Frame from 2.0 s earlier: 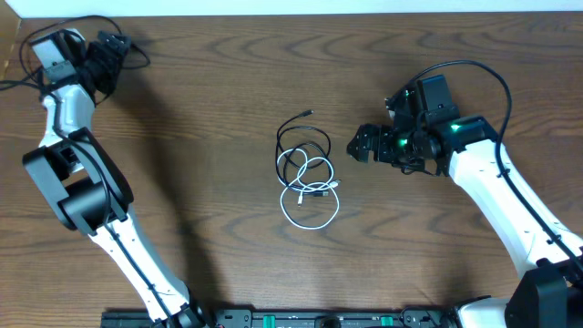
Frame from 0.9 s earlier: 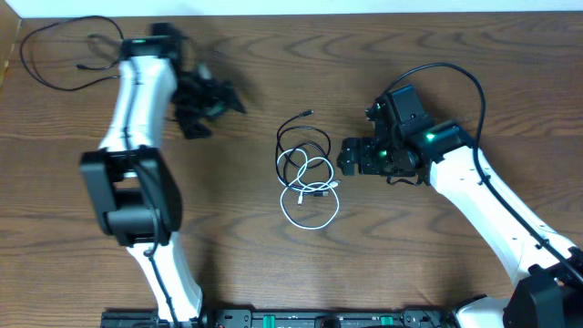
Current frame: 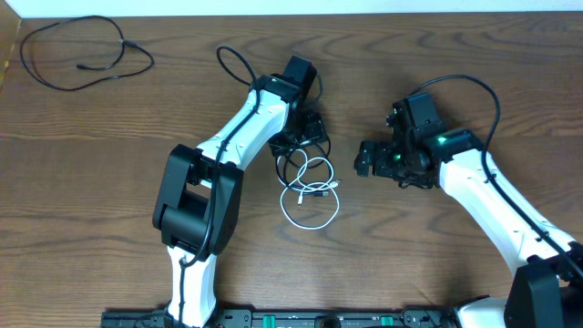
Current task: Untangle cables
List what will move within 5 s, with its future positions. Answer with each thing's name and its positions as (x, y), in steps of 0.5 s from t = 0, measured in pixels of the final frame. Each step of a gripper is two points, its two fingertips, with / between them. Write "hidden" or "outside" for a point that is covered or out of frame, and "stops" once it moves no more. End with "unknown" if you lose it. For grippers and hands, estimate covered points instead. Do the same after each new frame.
black USB cable: (302, 154) (302, 154) (302, 154) (303, 155) (306, 150) (322, 123) (337, 97) (349, 85) (315, 81) (275, 102) (275, 93)
white USB cable: (308, 187) (308, 187) (308, 187) (309, 187) (310, 184) (305, 164) (301, 145) (308, 149) (310, 161) (284, 160) (272, 151)
robot's left gripper: (289, 150)/(318, 140) (283, 151)/(311, 142) (290, 154)/(317, 157) (297, 151)/(317, 154) (306, 145)/(310, 146) (309, 96)/(310, 96) (331, 46)/(332, 46) (347, 1)/(348, 2) (301, 11)/(302, 11) (209, 30)/(210, 29) (254, 2)/(255, 1)
robot's right gripper: (356, 164)/(397, 172) (356, 164)/(396, 171) (355, 162)/(395, 170) (355, 162)/(395, 170) (355, 162)/(395, 170) (352, 164)/(391, 172) (341, 158)/(377, 165) (321, 148)/(350, 151) (351, 164)/(375, 169) (362, 143)/(399, 150) (281, 158)/(305, 133)

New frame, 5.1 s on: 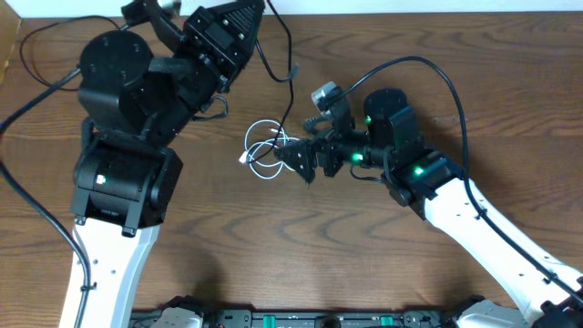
black USB cable: (277, 89) (281, 93) (284, 96) (289, 106) (296, 144) (299, 151) stops
white USB cable: (271, 149) (273, 149) (274, 150) (277, 152) (283, 160) (286, 168) (290, 171) stops
robot's left gripper: (260, 4)/(261, 2) (277, 9)/(278, 8) (289, 13)/(289, 11) (235, 44)/(245, 31) (226, 78)/(245, 67) (268, 114)/(293, 121) (288, 121)/(309, 134) (301, 121)/(314, 129) (306, 125)/(309, 127) (308, 123)/(309, 124) (303, 93)/(306, 95)
robot's right gripper: (277, 151)/(303, 127) (280, 128)/(298, 114) (286, 117)/(294, 113) (293, 117)/(293, 117) (295, 119)/(295, 119) (308, 108)/(308, 108) (316, 101)/(316, 101) (312, 105)/(312, 105) (311, 108)/(311, 108) stops

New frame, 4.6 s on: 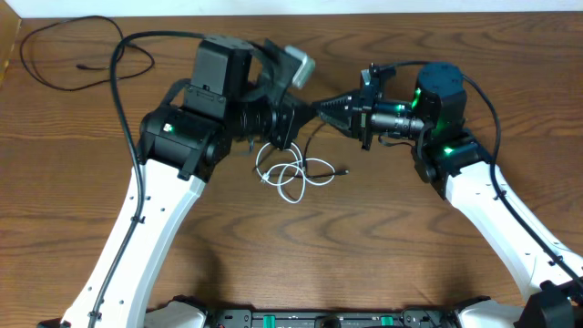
black USB cable: (301, 152) (300, 154) (299, 156) (298, 157) (301, 152) (297, 174) (293, 190) stops
robot's left gripper: (311, 108)/(313, 109) (291, 106)/(311, 116) (298, 124)/(319, 137) (313, 123)/(315, 124) (316, 107)/(318, 107) (311, 53)/(312, 54) (296, 117)/(315, 124) (304, 182)/(333, 197) (314, 197)/(341, 214) (278, 181)/(311, 199) (284, 203)/(318, 218)
robot's right gripper: (312, 109)/(312, 109) (314, 111)/(314, 111) (314, 113)/(314, 113) (314, 113)/(314, 113) (317, 101)/(320, 115) (324, 107)/(342, 132) (330, 109)/(351, 131) (383, 117)/(406, 146) (392, 128)/(419, 156) (392, 130)/(420, 155) (368, 131)/(399, 147)

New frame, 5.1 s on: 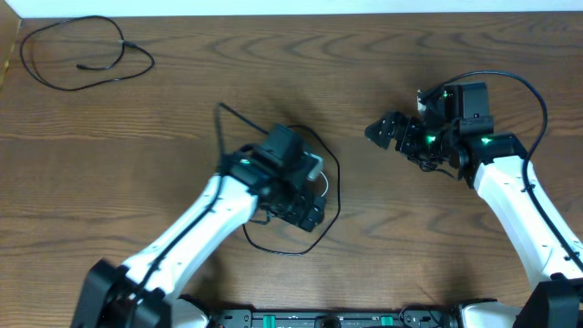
robot's left gripper: (288, 205)/(322, 221) (297, 217)/(328, 235) (286, 213)/(322, 236) (291, 217)/(321, 245) (297, 218)/(322, 252) (305, 219)/(324, 245) (312, 225)/(317, 231) (315, 224)/(316, 225) (303, 182)/(305, 182) (190, 179)/(220, 158) (166, 199)/(194, 165)
robot's right gripper: (367, 131)/(398, 147) (372, 131)/(403, 149) (375, 131)/(407, 149) (376, 130)/(408, 148) (376, 130)/(408, 148) (376, 130)/(408, 148) (376, 130)/(408, 147) (376, 130)/(408, 147) (373, 132)/(404, 146) (320, 201)/(351, 187) (318, 230)/(353, 221)

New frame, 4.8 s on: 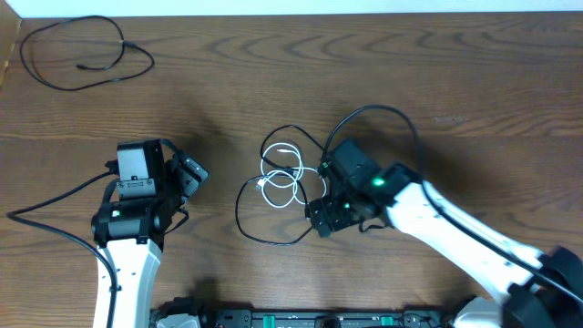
robot's left gripper: (165, 198)/(194, 165) (166, 202)/(194, 168) (166, 204)/(195, 170) (166, 204)/(195, 170) (168, 207)/(197, 173) (192, 205)/(220, 173) (183, 211)/(208, 178) (162, 228)/(177, 188) stops
robot's right gripper: (314, 224)/(348, 212) (318, 209)/(352, 203) (330, 207)/(347, 206) (333, 203)/(335, 203) (336, 200)/(336, 200) (324, 155)/(324, 155) (280, 211)/(300, 196) (274, 261)/(284, 223) (278, 263)/(280, 232) stops

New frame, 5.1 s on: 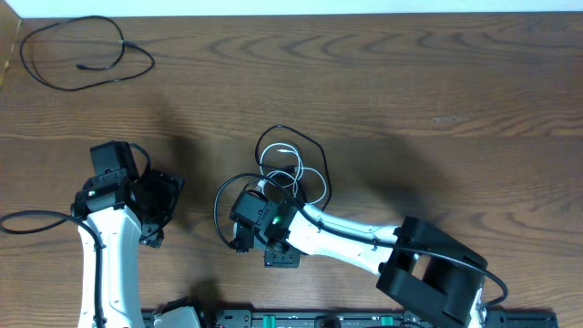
black USB cable: (285, 184) (284, 183) (284, 181) (285, 179) (285, 179) (285, 179) (285, 179) (282, 180) (277, 184) (272, 186) (276, 182)
robot's left gripper: (161, 229)/(176, 189) (161, 230)/(176, 190) (166, 237)/(181, 196) (182, 230)/(198, 191) (193, 234)/(206, 200) (194, 234)/(207, 201) (194, 234)/(207, 201) (195, 233)/(206, 202) (202, 229)/(212, 201) (222, 228)/(234, 202) (230, 225)/(239, 206)
robot's right gripper: (280, 259)/(281, 231) (276, 243)/(276, 243) (266, 230)/(266, 230) (261, 212)/(261, 212) (279, 216)/(288, 208) (280, 238)/(283, 226) (278, 235)/(281, 223) (275, 230)/(275, 230) (249, 230)/(249, 230) (238, 230)/(238, 230) (246, 212)/(246, 212)

